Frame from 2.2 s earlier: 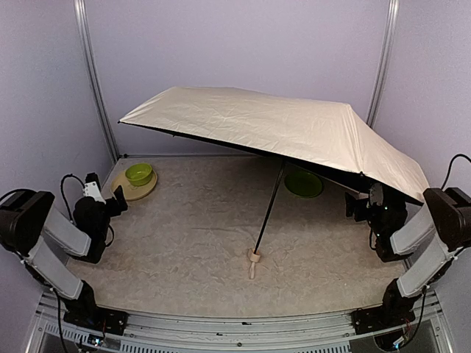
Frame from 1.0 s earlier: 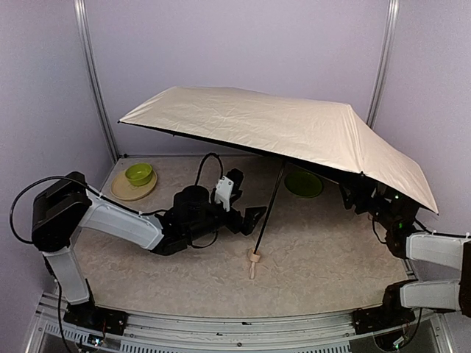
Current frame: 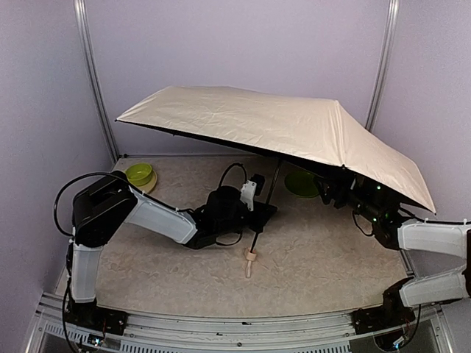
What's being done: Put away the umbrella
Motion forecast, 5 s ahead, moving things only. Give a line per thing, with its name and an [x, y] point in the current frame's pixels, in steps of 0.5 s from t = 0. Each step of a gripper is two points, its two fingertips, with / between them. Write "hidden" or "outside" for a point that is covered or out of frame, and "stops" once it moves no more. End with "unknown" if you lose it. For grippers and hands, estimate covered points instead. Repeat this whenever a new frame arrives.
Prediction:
beige umbrella: [280, 143] [277, 133] [275, 123] [275, 116] [277, 110] [281, 108] [281, 114] [281, 118] [276, 150] [273, 176] [286, 175]
robot's left gripper: [273, 208]/[275, 209] [269, 209]/[270, 209] [266, 208]/[267, 209] [271, 201]/[273, 202] [275, 198]/[277, 199] [280, 199]/[281, 200] [280, 202]/[281, 203] [280, 198]/[281, 198] [270, 196]/[271, 197] [269, 205]/[270, 206] [268, 203]/[270, 206]
robot's right gripper: [314, 179]/[331, 174] [297, 130]/[307, 129] [279, 118]/[285, 124] [292, 115]/[297, 123] [292, 97]/[290, 105] [285, 100]/[281, 110] [288, 98]/[285, 103] [284, 101]/[283, 103] [278, 106]/[280, 106] [268, 122]/[271, 121] [270, 126]/[274, 125]

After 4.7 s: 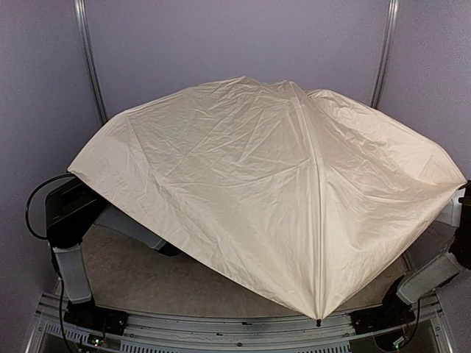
beige umbrella: [272, 182] [293, 171] [307, 141] [306, 142] [286, 182] [263, 194] [253, 200] [262, 212] [275, 221] [287, 223] [282, 222]
robot's left gripper: [269, 206]/[270, 207] [259, 189]/[264, 196] [255, 235]/[260, 256] [169, 158]/[179, 198] [186, 77]/[208, 82] [221, 88]/[241, 93] [224, 83]/[238, 87] [233, 133]/[246, 138] [217, 140]/[236, 148] [214, 144]/[230, 153] [228, 153]/[234, 158]
robot's right gripper: [269, 123]/[271, 122] [273, 131]/[276, 129] [301, 76]/[306, 76] [312, 72]/[317, 71] [250, 118]/[253, 115] [226, 129]/[229, 126] [221, 125]/[223, 121] [240, 170]/[245, 165] [246, 165]/[246, 165] stops

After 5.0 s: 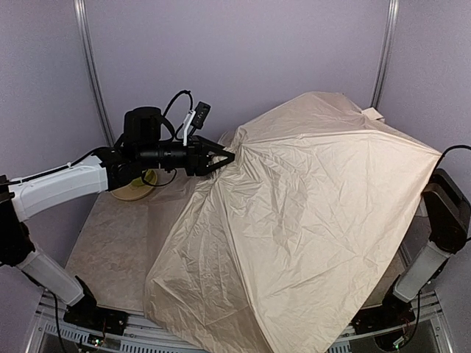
beige umbrella: [283, 222] [271, 217] [255, 210] [239, 196] [237, 190] [241, 195] [239, 196] [237, 197] [243, 202] [248, 208] [252, 213]
robot's left gripper: [228, 153]/[234, 158] [215, 156]/[218, 158] [189, 157]/[192, 157] [173, 136]/[178, 136] [192, 145]/[197, 149] [215, 154]/[219, 160] [225, 154]/[228, 161] [209, 129]/[222, 164] [198, 151]/[215, 187] [229, 165]/[237, 183] [227, 168]/[230, 174]
robot's right gripper: [244, 166]/[244, 166] [257, 181]/[266, 159] [290, 191]/[308, 168] [366, 129]/[389, 107] [266, 144]/[277, 106] [222, 184]/[220, 138] [216, 174]/[216, 153] [223, 172]/[223, 171] [235, 148]/[236, 147] [229, 163]/[229, 162] [249, 169]/[253, 127]

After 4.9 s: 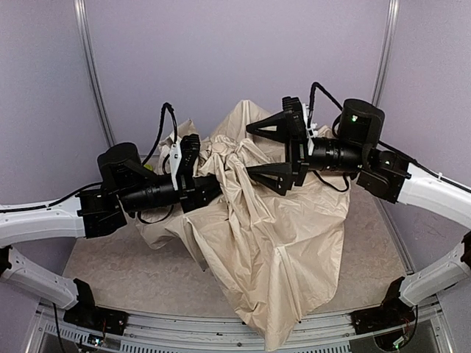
beige umbrella: [252, 213] [253, 213] [253, 213] [254, 212] [217, 185] [212, 187] [218, 191] [231, 188] [242, 171] [246, 161] [244, 166]
robot's left gripper: [231, 171]/[233, 178] [207, 159]/[209, 164] [224, 190]/[224, 198] [240, 190]/[240, 196] [206, 161]/[207, 164] [222, 173]/[223, 177] [244, 176]/[245, 181] [212, 132]/[227, 171] [195, 164]/[212, 196] [227, 147]/[245, 179] [246, 150]/[252, 173]
robot's right gripper: [243, 171]/[247, 130] [299, 187]/[300, 133] [249, 200]/[248, 155] [236, 206]/[231, 164] [287, 201]/[288, 150] [244, 207]/[245, 163] [227, 199]/[225, 177] [248, 183]/[249, 176] [261, 148]/[264, 145] [241, 170]/[243, 164] [231, 191]/[231, 173]

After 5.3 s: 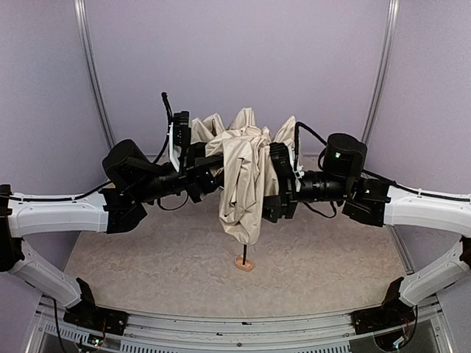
beige umbrella: [244, 168] [231, 166] [228, 169] [228, 170] [231, 168] [238, 166] [244, 170] [249, 173] [254, 173] [257, 171] [260, 169]
robot's left gripper: [240, 151]/[242, 159] [214, 155]/[215, 157] [209, 159]/[209, 162] [210, 159]/[211, 162] [229, 158]/[230, 160] [240, 156]/[242, 172] [216, 144]/[222, 183] [179, 148]/[194, 175] [244, 159]/[249, 195] [257, 151]/[261, 184] [255, 160]/[262, 195]
robot's right gripper: [237, 203]/[238, 172] [269, 208]/[273, 163] [302, 158]/[309, 118] [267, 197]/[255, 160] [222, 194]/[218, 157] [228, 187]/[227, 163] [243, 179]/[244, 160] [260, 178]/[260, 159] [254, 177]/[253, 159] [250, 173]/[250, 151] [253, 170]/[254, 153]

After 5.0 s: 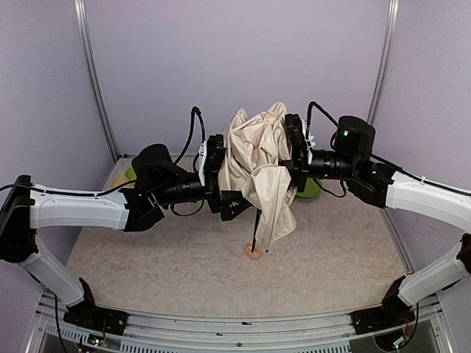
beige umbrella: [260, 169] [261, 161] [269, 142] [260, 134] [257, 142] [249, 161] [233, 154] [219, 125] [210, 117] [223, 137] [263, 188]
robot's left gripper: [255, 160]/[262, 195] [224, 162]/[238, 190] [235, 183]/[249, 207] [238, 172]/[258, 195] [246, 180]/[258, 191] [229, 199]/[231, 201] [210, 180]/[212, 181] [195, 145]/[197, 147] [192, 144]/[194, 146] [191, 157]/[193, 159] [235, 217]/[236, 220]
robot's right gripper: [253, 170]/[254, 153] [268, 151]/[274, 142] [275, 132]/[284, 131] [268, 121]/[275, 118] [269, 137]/[276, 137] [276, 159]/[297, 161] [285, 208]/[303, 194] [262, 218]/[274, 200] [259, 203]/[259, 203] [269, 201]/[269, 201] [255, 93]/[255, 93]

